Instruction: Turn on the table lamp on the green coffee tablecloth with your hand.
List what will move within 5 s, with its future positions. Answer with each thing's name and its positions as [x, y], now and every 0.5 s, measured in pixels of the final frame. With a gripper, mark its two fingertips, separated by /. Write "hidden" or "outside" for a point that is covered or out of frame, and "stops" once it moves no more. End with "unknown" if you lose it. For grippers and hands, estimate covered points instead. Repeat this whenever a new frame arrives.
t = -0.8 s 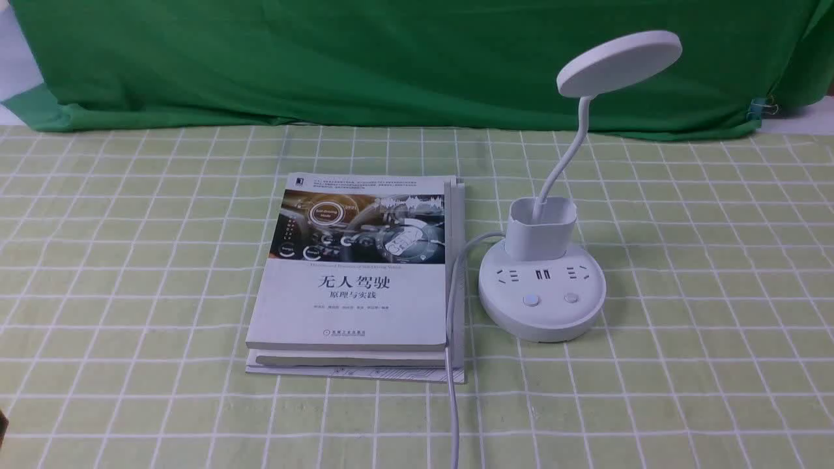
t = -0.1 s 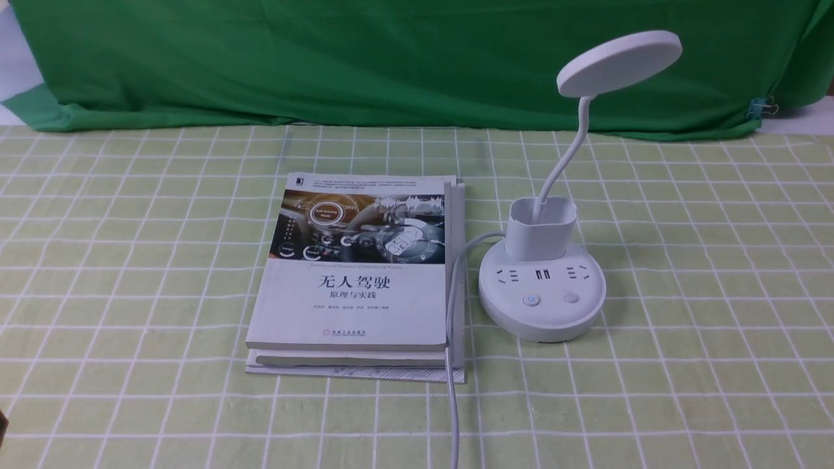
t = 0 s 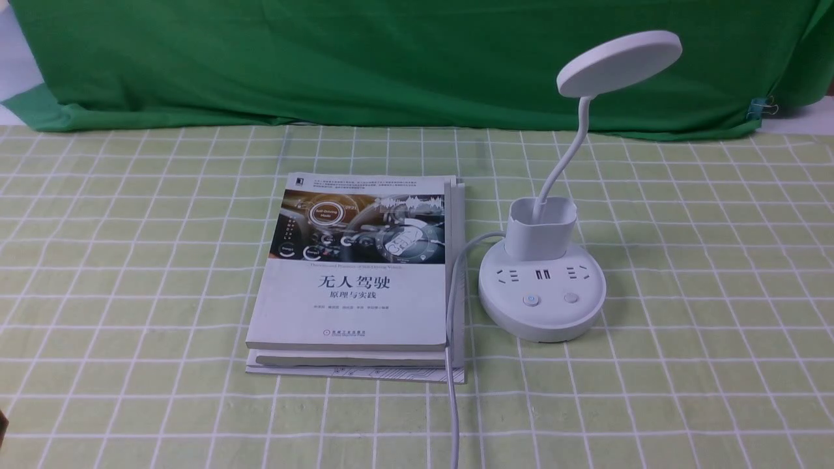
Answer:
robot's right gripper: outside outside outside outside outside outside [745, 348]/[749, 348] [599, 314]/[602, 312] [567, 286]/[570, 285] [563, 291]/[565, 290] [565, 280]/[567, 279]

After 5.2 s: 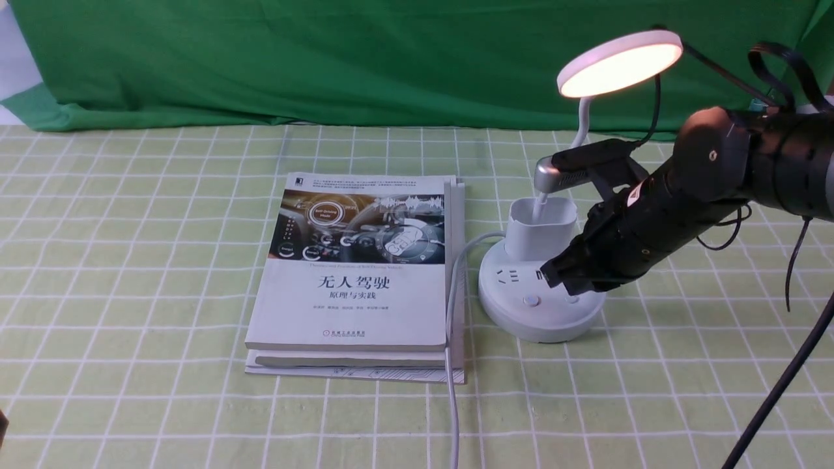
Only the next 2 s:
robot's right gripper: [570, 284]/[573, 283] [642, 321]/[646, 320] [706, 318]/[713, 316] [828, 324]/[832, 323] outside

